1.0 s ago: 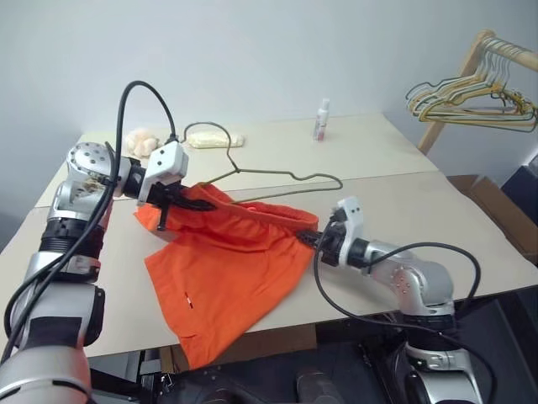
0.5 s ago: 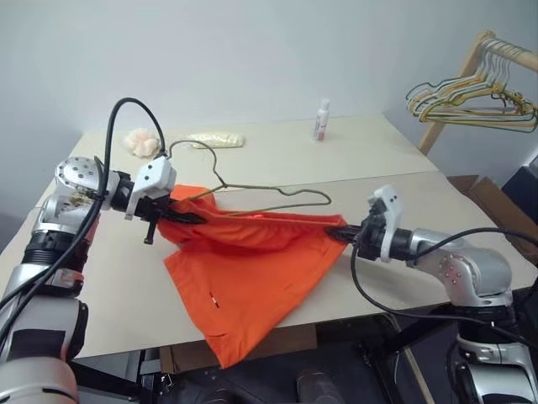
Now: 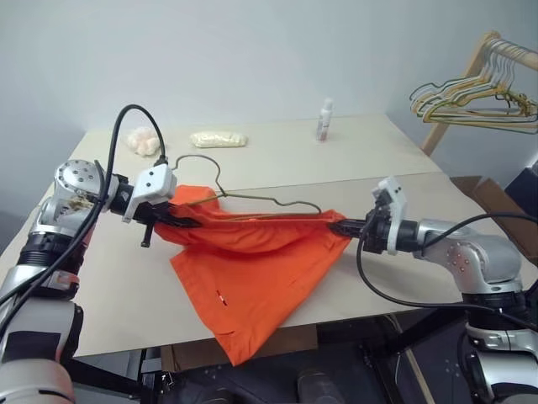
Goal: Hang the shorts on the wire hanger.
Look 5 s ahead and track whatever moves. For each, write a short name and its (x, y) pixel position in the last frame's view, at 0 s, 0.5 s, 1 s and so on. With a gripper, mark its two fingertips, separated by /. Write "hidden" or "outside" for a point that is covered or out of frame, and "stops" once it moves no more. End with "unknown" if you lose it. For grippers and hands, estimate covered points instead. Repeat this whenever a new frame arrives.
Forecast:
orange shorts: (247, 261) (251, 260) (252, 264) (253, 267) (253, 267) (253, 268) (251, 269) (285, 259) (342, 242) (405, 215) (448, 213)
olive green wire hanger: (236, 204) (240, 211) (242, 220) (242, 223) (242, 221) (243, 219) (244, 217) (306, 205) (401, 190) (502, 172) hidden
left gripper: (200, 222)/(203, 226) (202, 224)/(204, 227) (204, 231)/(206, 235) (204, 233)/(206, 237) (206, 229)/(208, 233) (208, 227)/(210, 231) (210, 229)/(212, 233) (224, 193)/(232, 204) (243, 141)/(258, 162) (260, 99)/(282, 129) (264, 107)/(286, 138)
right gripper: (329, 223)/(327, 226) (331, 221)/(330, 224) (318, 223)/(315, 227) (319, 219)/(312, 227) (307, 223)/(303, 230) (294, 228)/(291, 236) (291, 230)/(290, 236) (330, 229)/(328, 234) (389, 228)/(386, 233) (456, 215)/(452, 221) (507, 177)/(500, 204)

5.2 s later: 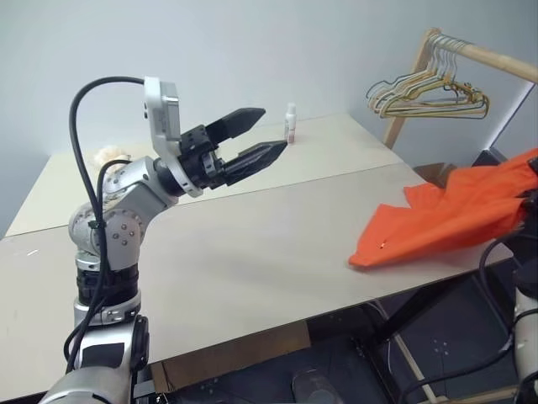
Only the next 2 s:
orange shorts: (465, 212) (483, 222) (487, 230) (488, 237) (489, 244)
left gripper: (266, 110)/(288, 142) (268, 112)/(290, 146) (259, 126)/(281, 159) (246, 143)/(269, 176) (233, 161)/(256, 192)
right gripper: (528, 162)/(519, 197) outside outside outside (405, 108)/(369, 130)

